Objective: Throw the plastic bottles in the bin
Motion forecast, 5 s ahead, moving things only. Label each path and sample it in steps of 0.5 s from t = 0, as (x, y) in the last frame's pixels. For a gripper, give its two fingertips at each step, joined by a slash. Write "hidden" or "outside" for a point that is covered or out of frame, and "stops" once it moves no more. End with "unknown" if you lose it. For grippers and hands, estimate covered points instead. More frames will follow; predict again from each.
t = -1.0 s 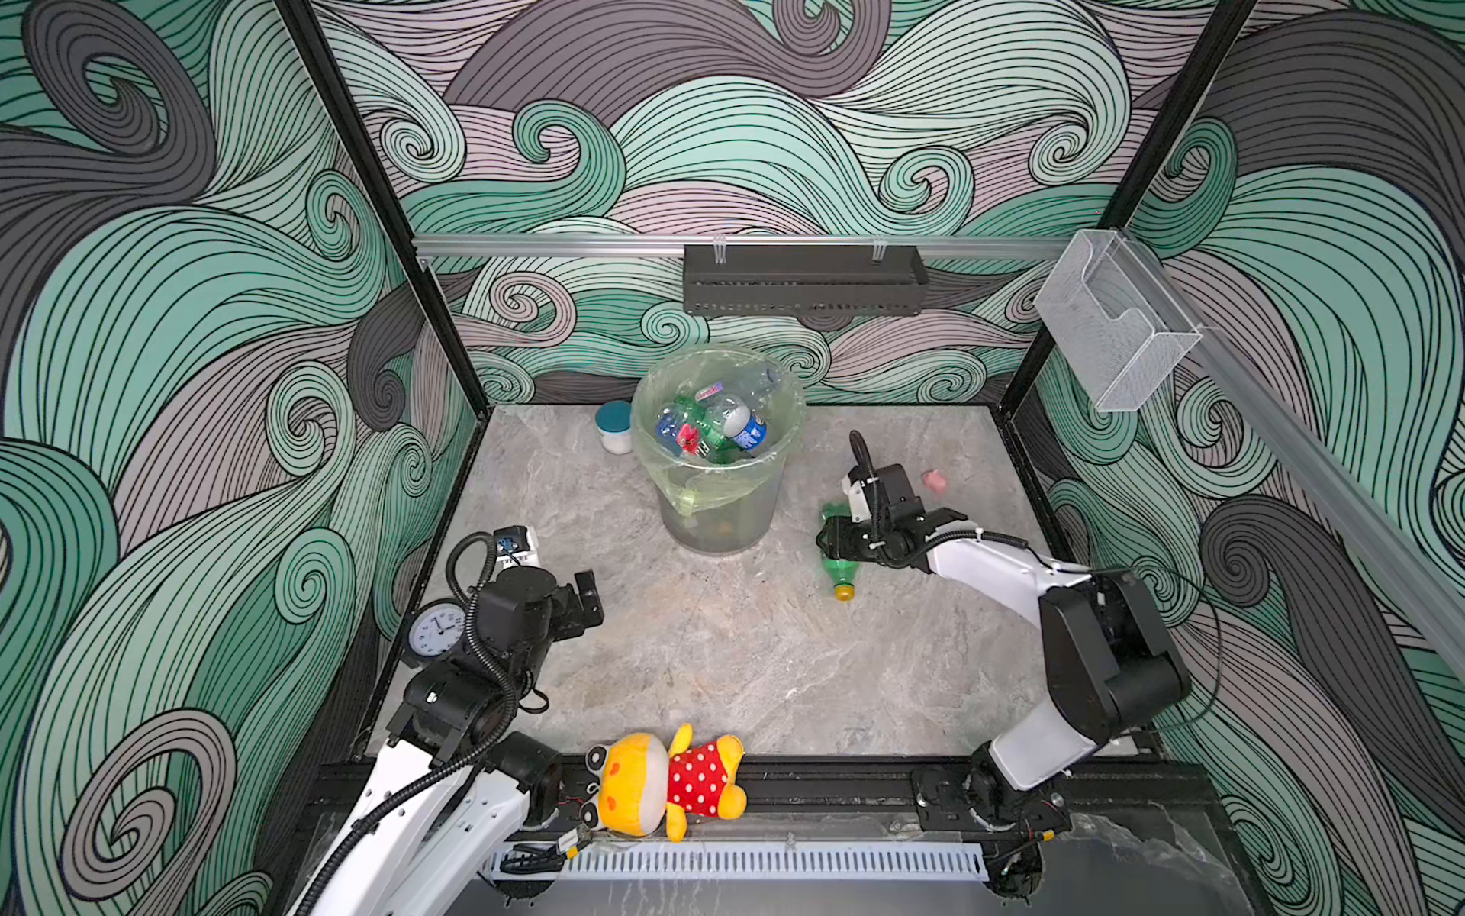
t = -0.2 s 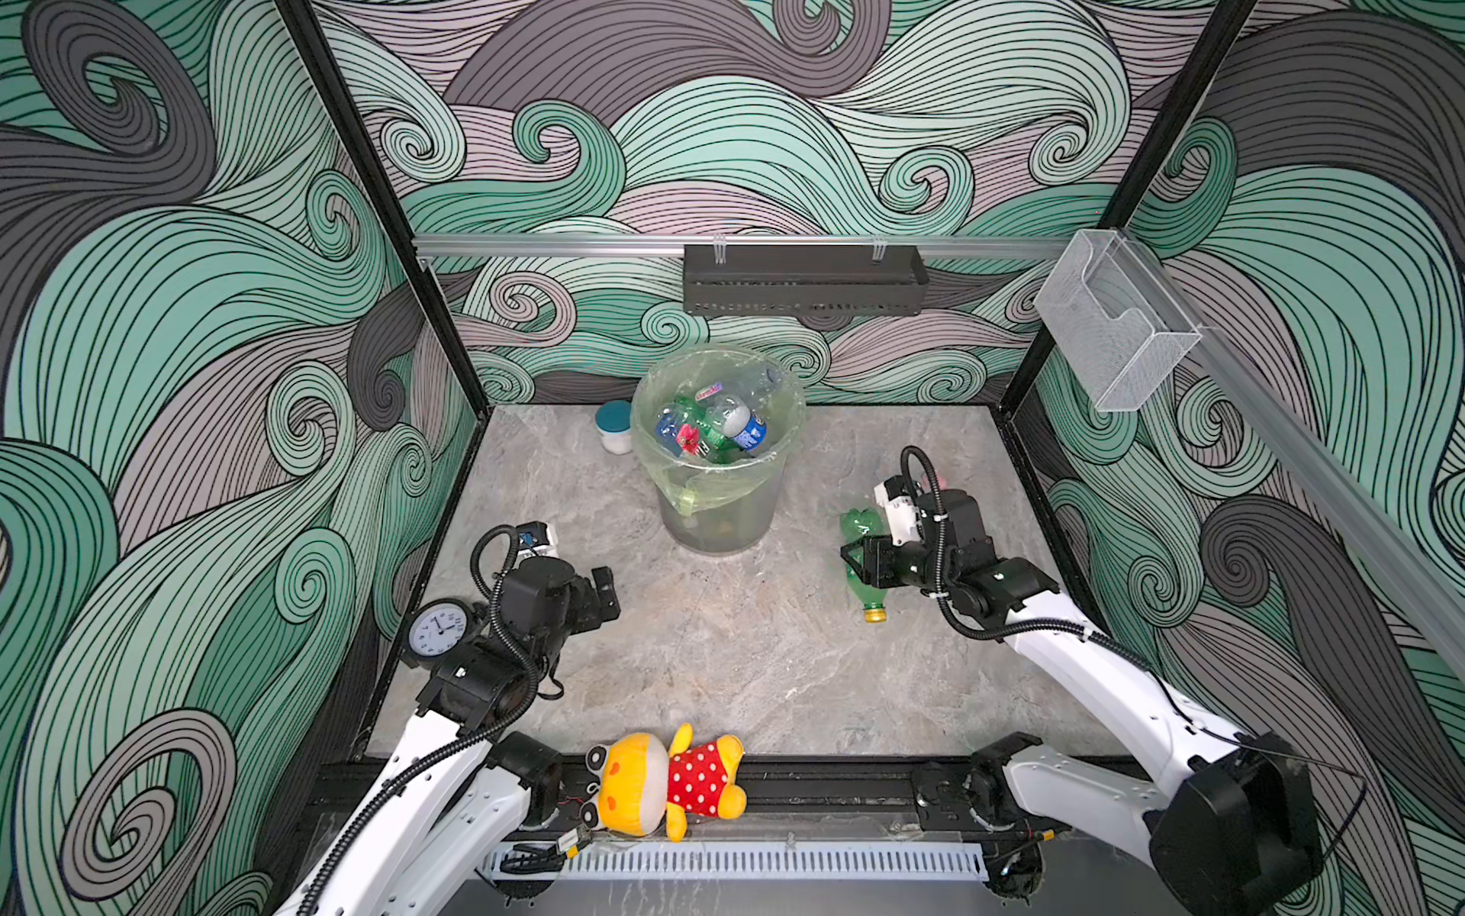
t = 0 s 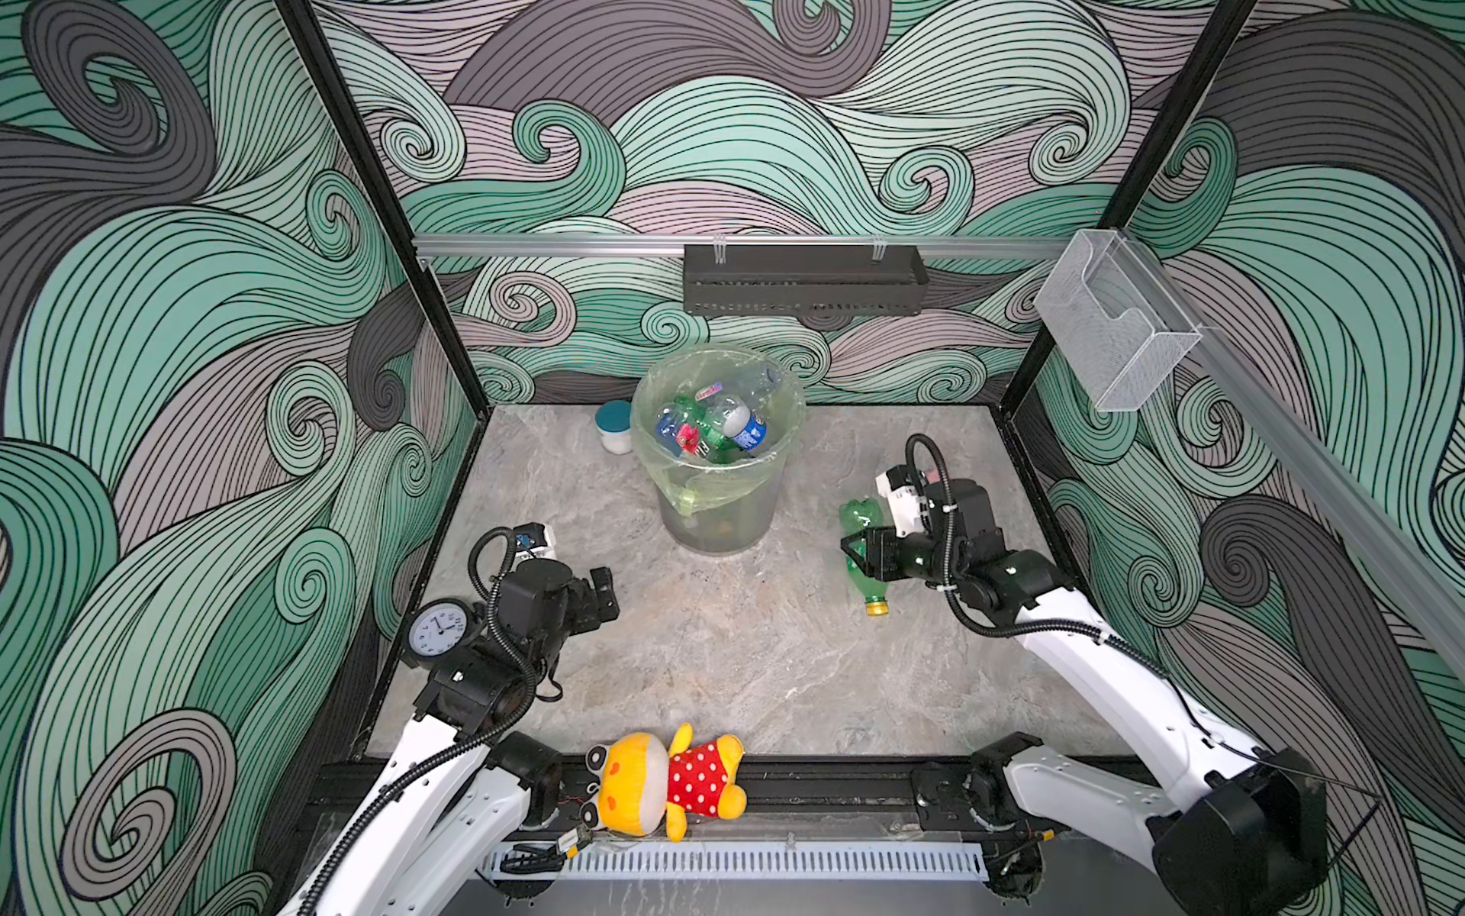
green bottle with yellow cap: (865, 552) (787, 391) (760, 412) (762, 412) (762, 410) (758, 403) (737, 392) (726, 394) (732, 412) stops
robot's left gripper: (547, 587)/(609, 572) (550, 589)/(610, 572) (557, 586)/(617, 571) (561, 582)/(620, 567) (559, 582)/(619, 567) (552, 585)/(613, 570) (551, 585)/(612, 570) (550, 585)/(612, 571) (548, 578)/(611, 564) (526, 550)/(587, 541) (519, 553)/(578, 542)
robot's right gripper: (843, 543)/(867, 541) (755, 369)/(792, 361) (794, 421)/(839, 411) (809, 448)/(841, 438) (792, 467)/(811, 461) (776, 448)/(791, 443) (765, 425)/(777, 421) (750, 424)/(765, 419) (815, 452)/(857, 438) (915, 533)/(975, 538) (936, 542)/(995, 554)

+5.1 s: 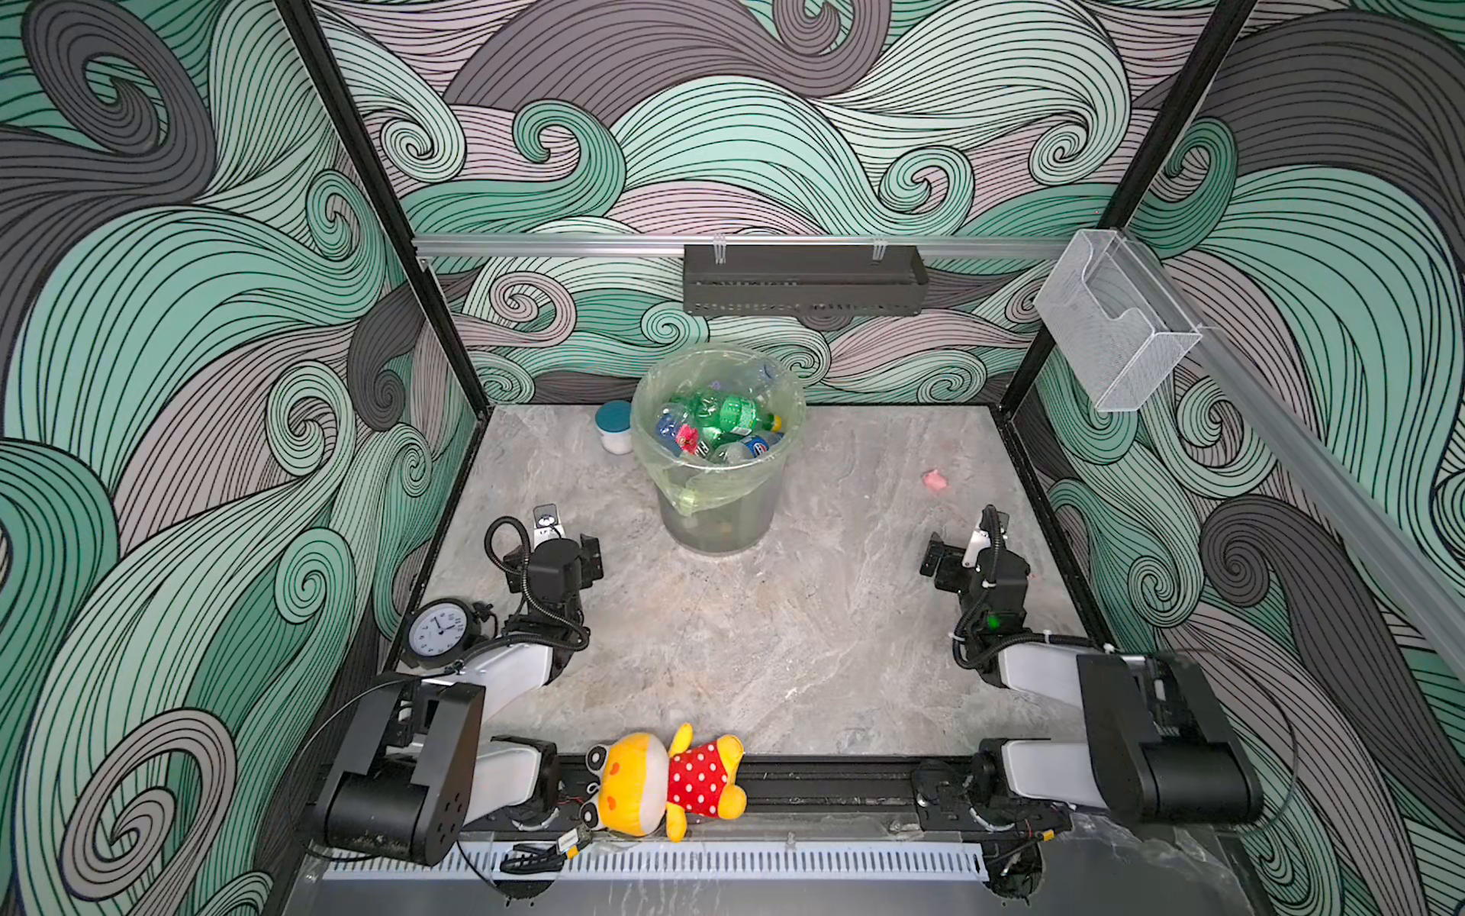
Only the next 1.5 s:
robot's right gripper: (935, 536)/(992, 549) (921, 519)/(977, 526) stops

